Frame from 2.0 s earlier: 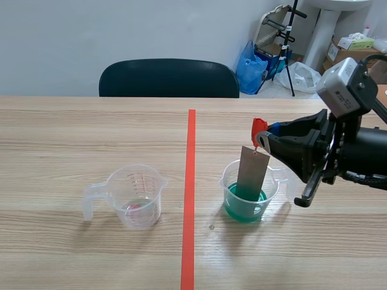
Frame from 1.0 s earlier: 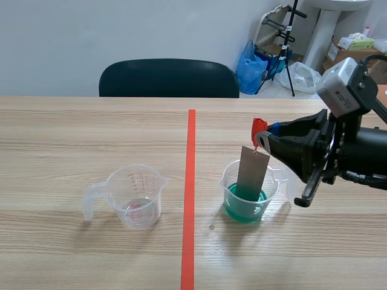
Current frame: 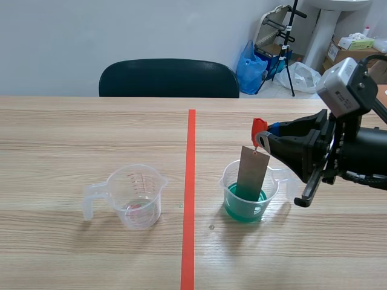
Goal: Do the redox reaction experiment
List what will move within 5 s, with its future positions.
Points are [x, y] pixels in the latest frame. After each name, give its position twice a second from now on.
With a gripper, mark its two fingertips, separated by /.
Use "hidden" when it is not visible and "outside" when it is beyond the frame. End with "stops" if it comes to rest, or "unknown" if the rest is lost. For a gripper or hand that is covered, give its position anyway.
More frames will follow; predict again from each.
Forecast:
metal plate with red clip: [253, 167] [252, 168] [251, 168] [254, 161] [261, 150] [267, 138] [274, 112] [275, 99] stops
robot's right gripper: [262, 135]/[263, 134] [262, 135]/[263, 134] [262, 136]/[262, 135] [259, 133]/[259, 132] [267, 119]/[268, 118] [279, 97]/[280, 95] [292, 56]/[293, 55] [296, 33]/[297, 31] stops

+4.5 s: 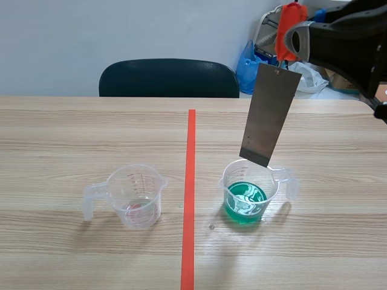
robot's left gripper: outside outside outside outside outside outside outside outside outside [60, 156]/[60, 156] [163, 159]/[163, 159]

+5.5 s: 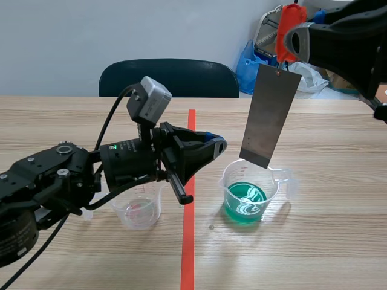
robot's left gripper: [218, 138]/[218, 138] [218, 145]/[218, 145] [135, 138]/[135, 138] outside outside outside outside stops

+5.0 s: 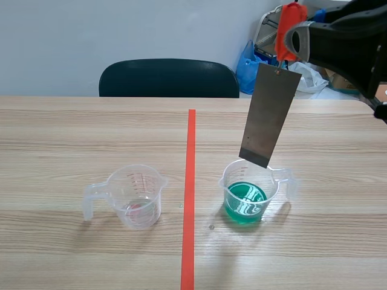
metal plate with red clip: [273, 99] [273, 99] [273, 99] [270, 100] [267, 101] [215, 93] [152, 93] [114, 104] stops
robot's right gripper: [296, 33]/[297, 31] [296, 33]/[297, 31] [296, 33]/[297, 31] [296, 33]/[297, 31] [295, 33]/[296, 31] [234, 23]/[235, 22] [145, 9]/[146, 8] [93, 27]/[94, 25] [100, 35]/[101, 34] stops

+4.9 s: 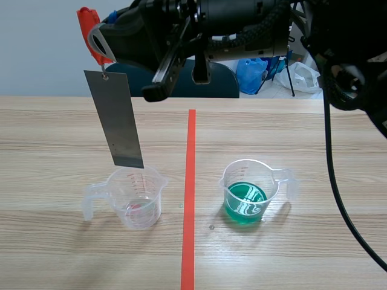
metal plate with red clip: [113, 105] [113, 105] [114, 111] [112, 110] [110, 107] [110, 107] [110, 107] [109, 107] [107, 101] [111, 135] [120, 156]
robot's right gripper: [100, 35]/[101, 33] [100, 35]/[101, 33] [100, 39]/[101, 38] [97, 37]/[99, 36] [97, 37]/[99, 36] [97, 37]/[99, 36] [97, 37]/[99, 36] [97, 37]/[99, 36] [95, 29]/[96, 28] [104, 73]/[105, 72] [113, 107]/[113, 106]

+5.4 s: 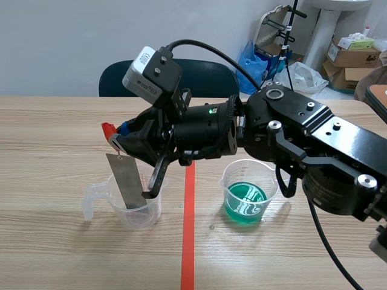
metal plate with red clip: [126, 173] [126, 174] [124, 181] [122, 186] [120, 192] stops
robot's right gripper: [116, 135]/[117, 134] [115, 136]/[116, 135] [99, 170]/[126, 116] stops

